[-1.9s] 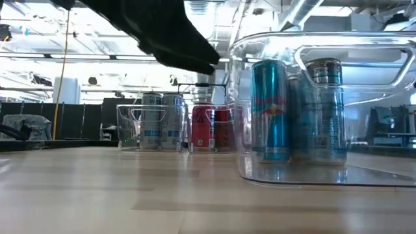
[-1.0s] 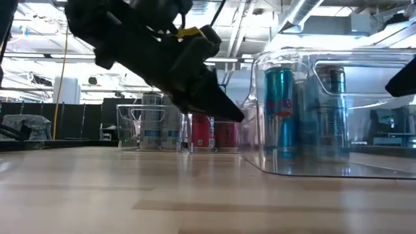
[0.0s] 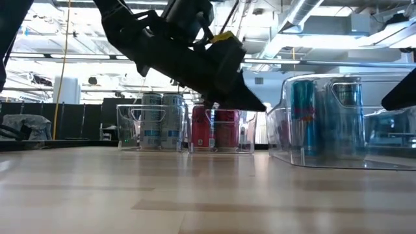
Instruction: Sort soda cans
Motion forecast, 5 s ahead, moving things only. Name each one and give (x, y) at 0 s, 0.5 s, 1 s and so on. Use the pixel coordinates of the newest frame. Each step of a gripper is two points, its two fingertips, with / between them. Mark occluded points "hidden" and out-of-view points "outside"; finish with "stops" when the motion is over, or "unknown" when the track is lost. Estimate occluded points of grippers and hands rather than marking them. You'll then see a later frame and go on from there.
clear plastic bin with blue cans: (347, 122) (340, 114) (329, 124) (318, 127) (304, 127) (294, 129) stops
teal Red Bull can: (306, 118) (300, 116) (293, 121) (287, 124) (278, 125) (270, 127) stops
silver-blue slim can: (347, 119) (339, 116) (324, 122) (315, 125) (302, 126) (296, 127) stops
robot's left gripper: (265, 108)/(266, 108) (243, 85)/(244, 85) (233, 77)/(233, 77) (231, 79)/(231, 79) (224, 76)/(224, 76) (210, 59)/(210, 59) (206, 64)/(206, 64) (194, 77)/(194, 77) (189, 69)/(189, 69) (180, 64)/(180, 64) (181, 69)/(181, 69)
robot's right gripper: (380, 106)/(380, 106) (374, 95)/(374, 95) (364, 110)/(364, 110) (350, 115)/(350, 115) (328, 116)/(328, 116) (308, 121)/(308, 121) (302, 124)/(302, 124) (292, 107)/(296, 105) (276, 52)/(280, 51) (260, 73)/(262, 74) (248, 102)/(248, 101)

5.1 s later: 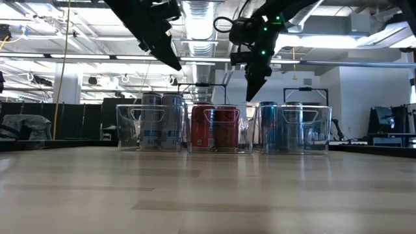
robot's left gripper: (181, 70)/(181, 70) (181, 70)/(181, 70) (181, 70)/(181, 70) (180, 70)/(180, 70) (180, 71)/(180, 71) (179, 71)/(179, 72) (179, 71)/(179, 72) (179, 71)/(179, 71) (165, 33)/(165, 33) (149, 33)/(149, 33) (145, 55)/(145, 55)
robot's right gripper: (248, 102)/(248, 102) (257, 105)/(257, 104) (254, 107)/(254, 107) (259, 110)/(259, 110) (250, 112)/(250, 112) (264, 121)/(264, 120) (261, 120)/(261, 120) (267, 119)/(267, 119) (256, 54)/(256, 54) (277, 16)/(277, 16) (287, 25)/(287, 25)

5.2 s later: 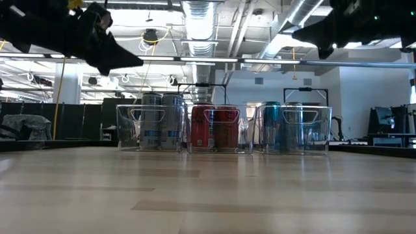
robot's left gripper: (144, 61)/(144, 61) (133, 69)/(133, 69) (114, 62)/(114, 62) (109, 66)/(109, 66) (107, 69)/(107, 69) (107, 74)/(107, 74) (110, 67)/(110, 67) stops
robot's right gripper: (292, 35)/(292, 35) (299, 47)/(299, 47) (308, 39)/(308, 39) (312, 54)/(312, 54) (322, 52)/(322, 52) (323, 52)/(323, 52) (321, 64)/(320, 66) (321, 68)/(320, 70) stops

